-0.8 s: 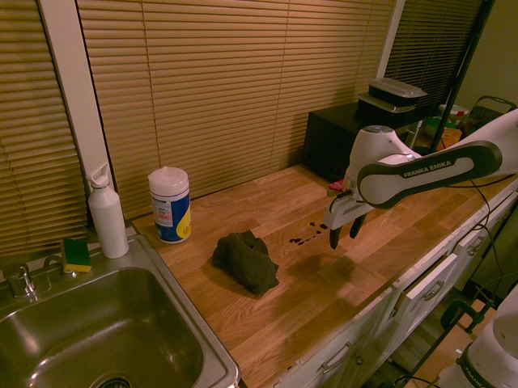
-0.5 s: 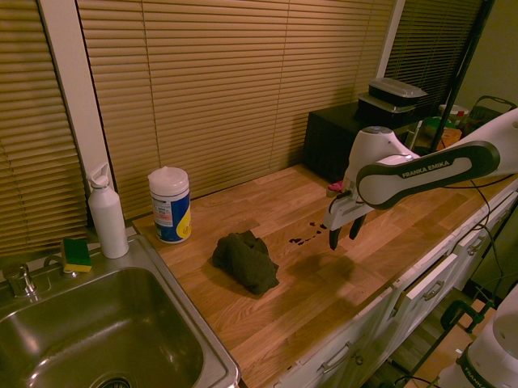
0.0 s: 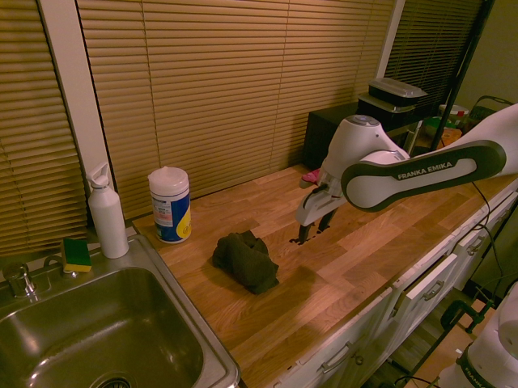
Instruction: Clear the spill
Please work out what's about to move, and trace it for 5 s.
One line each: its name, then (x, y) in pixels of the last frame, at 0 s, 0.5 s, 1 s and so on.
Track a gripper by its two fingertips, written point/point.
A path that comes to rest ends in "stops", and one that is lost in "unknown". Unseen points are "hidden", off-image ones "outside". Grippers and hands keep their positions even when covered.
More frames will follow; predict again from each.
dark green cloth: (246, 262) (246, 262) (246, 262) (246, 262) (246, 262) (248, 263) (254, 259) (274, 247) (295, 234) (313, 223) (330, 215)
gripper: (322, 233)/(304, 244) (284, 237)/(264, 250) (253, 245)/(232, 261) (246, 248)/(224, 263) (244, 254)/(224, 267) (241, 256)/(229, 263) (245, 254)/(241, 256) (275, 237)/(272, 239) (292, 227)/(289, 228) (312, 217)/(309, 218) (329, 210)/(326, 211)

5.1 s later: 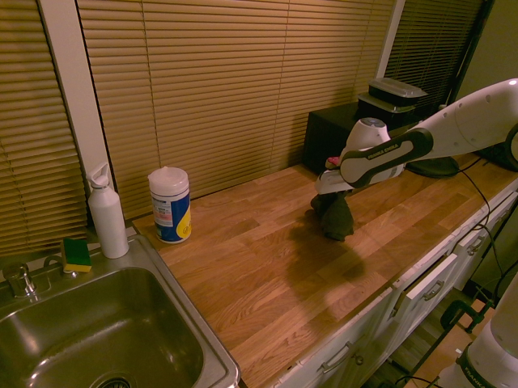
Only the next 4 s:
dark green cloth: (333, 213) (331, 215) (317, 221) (293, 237) (269, 247) (247, 256) (245, 258) (242, 260) (240, 261)
gripper: (331, 210)/(328, 210) (329, 211)/(326, 211) (308, 219)/(305, 220) (284, 233)/(281, 234) (266, 243)/(263, 244) (241, 250)/(238, 251) (232, 252)/(229, 254) (234, 249)/(224, 254) (240, 239)/(222, 248)

